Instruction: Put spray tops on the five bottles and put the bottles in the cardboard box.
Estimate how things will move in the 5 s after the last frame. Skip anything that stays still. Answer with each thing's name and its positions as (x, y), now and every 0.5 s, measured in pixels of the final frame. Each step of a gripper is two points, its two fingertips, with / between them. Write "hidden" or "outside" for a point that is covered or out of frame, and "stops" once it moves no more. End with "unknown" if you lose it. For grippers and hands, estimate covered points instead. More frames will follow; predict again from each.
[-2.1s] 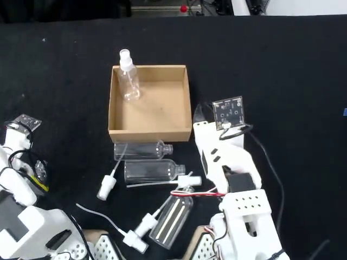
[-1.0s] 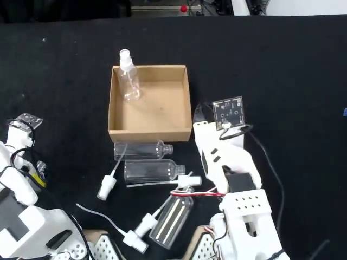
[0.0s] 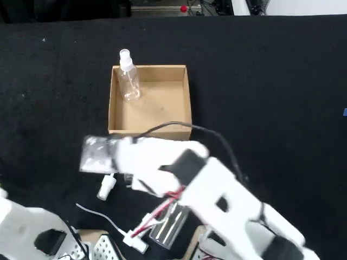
white spray top: (110, 181) (110, 181) (110, 181) (110, 181) (109, 181) (106, 181) hidden hidden hidden (79, 110) hidden
right gripper: (125, 171)/(126, 164) (113, 188)/(108, 177) (114, 190)/(105, 178) (114, 190)/(104, 179) (111, 188)/(103, 181) (102, 184)/(96, 176) (78, 172)/(78, 161) (72, 169)/(75, 158) (66, 150)/(73, 140) (76, 119)/(88, 107) (164, 116)/(177, 110)

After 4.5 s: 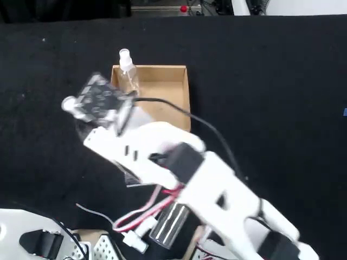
clear plastic bottle: hidden hidden (8, 161) (33, 157) (48, 152) (51, 155) (51, 155) (55, 143) (71, 124) (92, 122) (113, 120)
white spray top: (79, 110) hidden hidden hidden (281, 171) (281, 171) hidden hidden hidden (212, 54) (201, 40)
left gripper: outside outside (2, 157)/(23, 149) (16, 142)/(37, 133) (29, 135)/(49, 124) (31, 139)/(51, 127) (31, 138)/(51, 127) (36, 129)/(57, 118) (53, 115)/(79, 107) (76, 113)/(104, 108) (98, 109)/(127, 108)
right gripper: (76, 119)/(88, 107) (164, 116)/(177, 110) (252, 113)/(266, 114) (271, 149)/(283, 149) (272, 167)/(286, 164) (271, 166)/(288, 161) (273, 163)/(287, 157) (281, 136)/(294, 133) (256, 86)/(274, 85) (199, 55)/(222, 53) (187, 37)/(212, 36)

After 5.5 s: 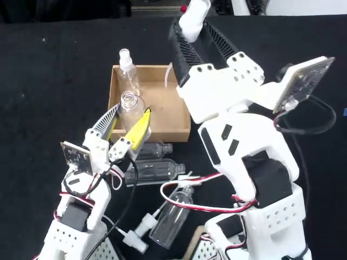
clear plastic bottle: (133, 118) (140, 120) (146, 122) (147, 125) (147, 124) (147, 124) (147, 123) (138, 118) (119, 102) (120, 94) (122, 93)
white spray top: (190, 26) (179, 33) (168, 41) (148, 46) (135, 53) (130, 74) (139, 98) (127, 94) (103, 84) (107, 73) (110, 72)
left gripper: (119, 104)/(149, 108) (126, 106)/(155, 112) (133, 107)/(161, 116) (134, 110)/(162, 120) (134, 108)/(162, 118) (134, 108)/(162, 118) (134, 108)/(163, 116) (123, 105)/(153, 110) (100, 92)/(132, 91) (103, 81)/(132, 81) (107, 80)/(133, 80)
right gripper: (175, 19)/(202, 19) (164, 29)/(190, 28) (152, 39)/(179, 37) (132, 46)/(159, 39) (120, 55)/(144, 46) (126, 71)/(145, 63) (158, 75)/(172, 67) (202, 90)/(211, 87) (206, 101)/(214, 99) (205, 104)/(214, 102) (205, 104)/(214, 103)

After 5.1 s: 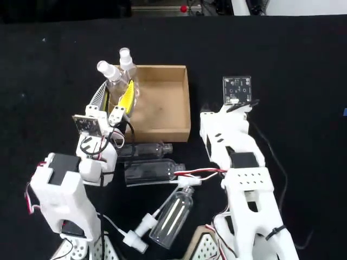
white spray top: (111, 73) (113, 77) (113, 77) (113, 74) (114, 74) (115, 74) (123, 80) (126, 80) (125, 77) (119, 76) (118, 76)
left gripper: (107, 80)/(133, 80) (110, 86)/(134, 86) (110, 86)/(134, 86) (110, 82)/(134, 82) (110, 82)/(135, 82) (111, 81)/(136, 81) (113, 81)/(141, 82) (114, 77)/(142, 78) (113, 74)/(142, 75) (105, 73)/(134, 72) (103, 71)/(131, 71)

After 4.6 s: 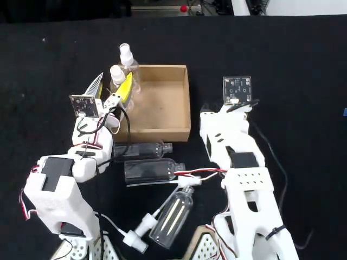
left gripper: (103, 73)/(132, 72) (103, 70)/(131, 70) (101, 75)/(131, 74) (99, 87)/(131, 87) (62, 126)/(91, 117) (62, 128)/(91, 118) (68, 130)/(96, 119) stops
right gripper: (205, 104)/(214, 103) (205, 104)/(214, 103) (205, 104)/(214, 103) (205, 104)/(214, 103) (207, 92)/(215, 90) (162, 79)/(169, 78) (169, 90)/(177, 89) (185, 108)/(194, 106) (188, 113)/(196, 111) (188, 116)/(194, 114) (188, 119)/(193, 117)

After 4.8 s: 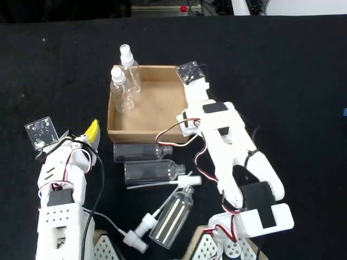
clear plastic bottle: (123, 96) (123, 99) (124, 101) (125, 104) (126, 106) stops
white spray top: (119, 77) (120, 80) (121, 83) (121, 86) (122, 88) stops
cardboard box: (149, 105) (150, 107) (150, 110) (151, 112) (153, 113) stops
clear bottle with spray top: (130, 71) (130, 73) (131, 76) (132, 78) (132, 80) stops
clear plastic bottle: (142, 152) (141, 155) (141, 158) (141, 160) (141, 161) stops
clear plastic bottle: (153, 172) (153, 176) (153, 179) (154, 181) (154, 183) stops
white spray top: (180, 181) (180, 183) (180, 185) (181, 186) stops
right gripper: (188, 118)/(193, 116) (188, 121)/(193, 118) (189, 123)/(193, 121) (190, 124)/(194, 122) (191, 124)/(196, 122) (192, 124)/(197, 122) (185, 117)/(191, 114) (167, 101)/(173, 99) (151, 90)/(155, 88) (147, 87)/(150, 85) (145, 85)/(148, 83)

